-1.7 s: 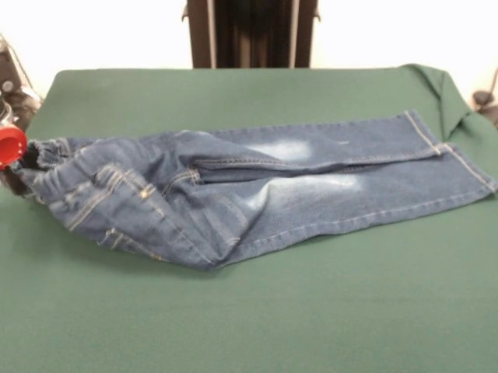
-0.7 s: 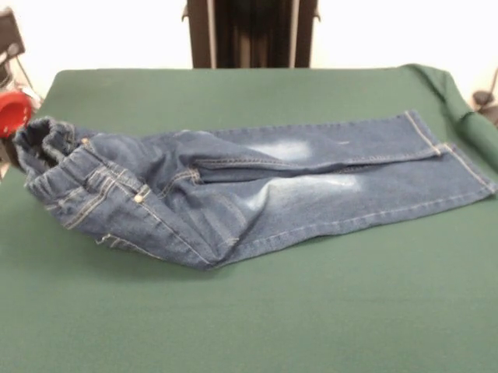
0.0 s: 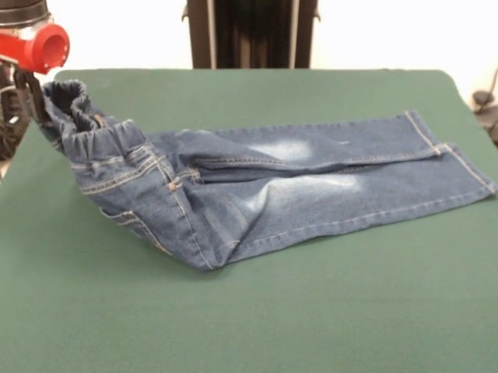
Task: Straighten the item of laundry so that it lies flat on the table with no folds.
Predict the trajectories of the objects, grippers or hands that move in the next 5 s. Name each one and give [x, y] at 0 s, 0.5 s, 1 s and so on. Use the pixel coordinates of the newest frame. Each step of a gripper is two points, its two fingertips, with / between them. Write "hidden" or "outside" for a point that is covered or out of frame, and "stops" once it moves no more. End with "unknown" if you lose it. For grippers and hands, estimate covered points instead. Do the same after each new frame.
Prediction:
blue denim jeans: [243, 180] [243, 182] [242, 185] [241, 186] [231, 191] [227, 193] stops
gripper: [37, 116]/[37, 116] [46, 128]/[46, 128] [67, 141]/[45, 132] [63, 142]/[40, 133] [37, 124]/[13, 114] outside outside [136, 36]/[104, 29] [170, 55]/[139, 49] [212, 67]/[182, 62] [241, 73]/[212, 68]

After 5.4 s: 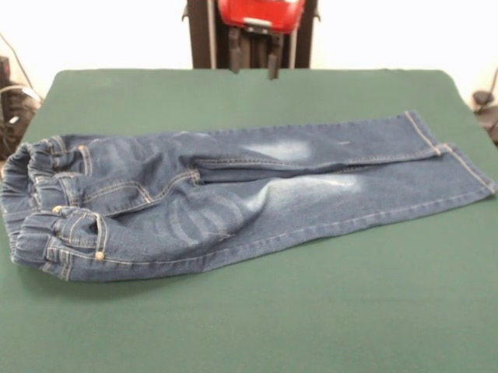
gripper: [275, 81]/[247, 76] [325, 83]/[298, 77] [353, 76]/[328, 69] [330, 77]/[330, 77] [323, 111]/[323, 111] [351, 112]/[351, 112] [346, 116]/[346, 116] [351, 120]/[351, 120] [380, 122]/[380, 122] [377, 134]/[377, 134] [354, 157]/[354, 157]

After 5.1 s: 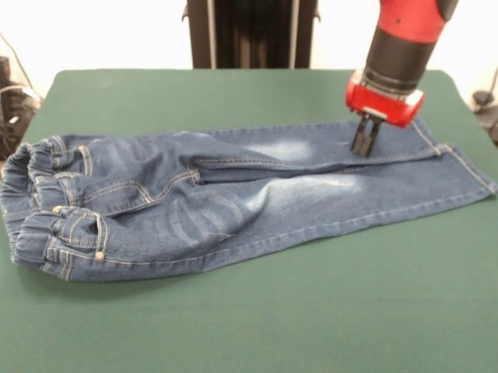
gripper: [354, 158]/[354, 158] [352, 163]/[352, 163] [352, 162]/[352, 162] [356, 158]/[356, 158] [363, 156]/[363, 156] [376, 148]/[376, 148] [384, 141]/[384, 141] [387, 136]/[387, 136] [387, 120]/[387, 120] [382, 108]/[382, 108] [370, 109]/[370, 109]

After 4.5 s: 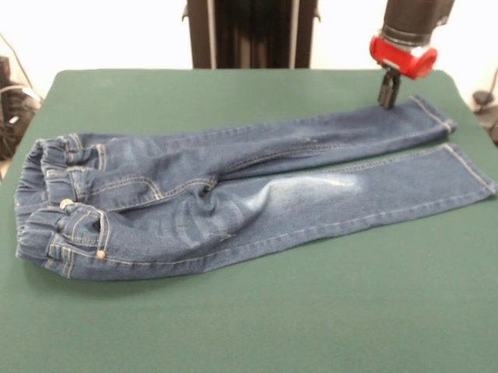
gripper: [379, 108]/[379, 108] [366, 110]/[366, 110] [355, 111]/[355, 111] [355, 110]/[355, 110] [354, 109]/[354, 109] [346, 105]/[346, 105] [328, 89]/[328, 89] [323, 96]/[323, 96] [314, 116]/[314, 116] [327, 124]/[327, 124] [359, 131]/[359, 131]

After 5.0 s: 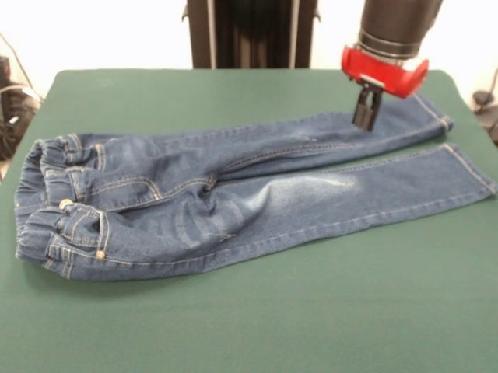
gripper: [359, 131]/[359, 131] [356, 140]/[356, 140] [361, 152]/[361, 152] [393, 151]/[393, 151] [412, 153]/[412, 153] [401, 158]/[401, 158] [389, 169]/[389, 169] [384, 173]/[384, 173] [379, 171]/[379, 171] [399, 168]/[399, 168] [435, 166]/[435, 166]

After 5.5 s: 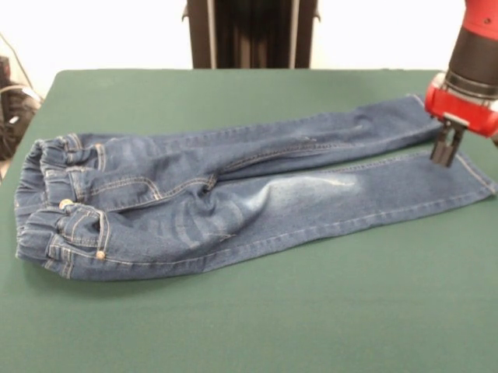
gripper: [434, 168]/[434, 168] [438, 170]/[438, 170] [447, 178]/[447, 178] [428, 196]/[428, 196] [429, 197]/[429, 197] [431, 197]/[431, 197] [439, 198]/[439, 198] [441, 199]/[441, 199] [442, 200]/[442, 200] [440, 199]/[440, 199] [436, 194]/[436, 194]

